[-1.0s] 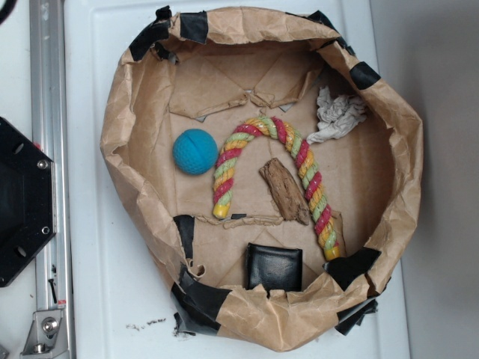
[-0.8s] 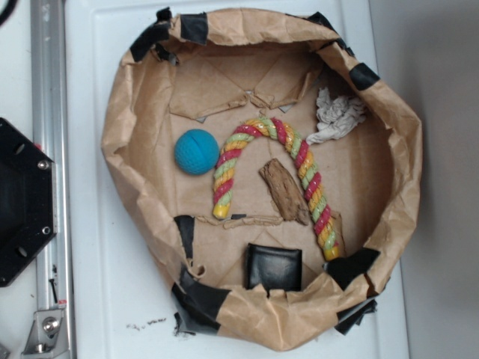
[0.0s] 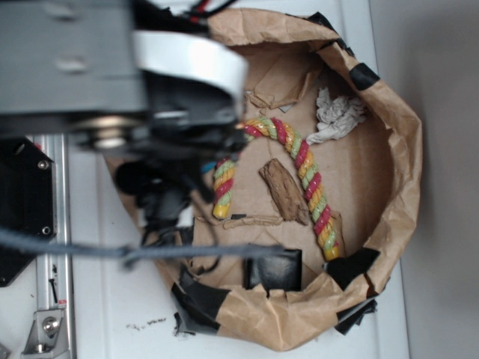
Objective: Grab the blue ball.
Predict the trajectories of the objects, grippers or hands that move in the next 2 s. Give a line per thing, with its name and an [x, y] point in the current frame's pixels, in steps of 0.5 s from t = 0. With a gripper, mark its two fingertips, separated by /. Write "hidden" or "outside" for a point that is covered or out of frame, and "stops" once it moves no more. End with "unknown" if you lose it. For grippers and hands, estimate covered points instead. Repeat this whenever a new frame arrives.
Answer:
black robot gripper: [209, 199]/[213, 101] [219, 196]/[223, 112] [210, 180]/[211, 106] [209, 170]/[212, 113] [209, 174]/[212, 123]

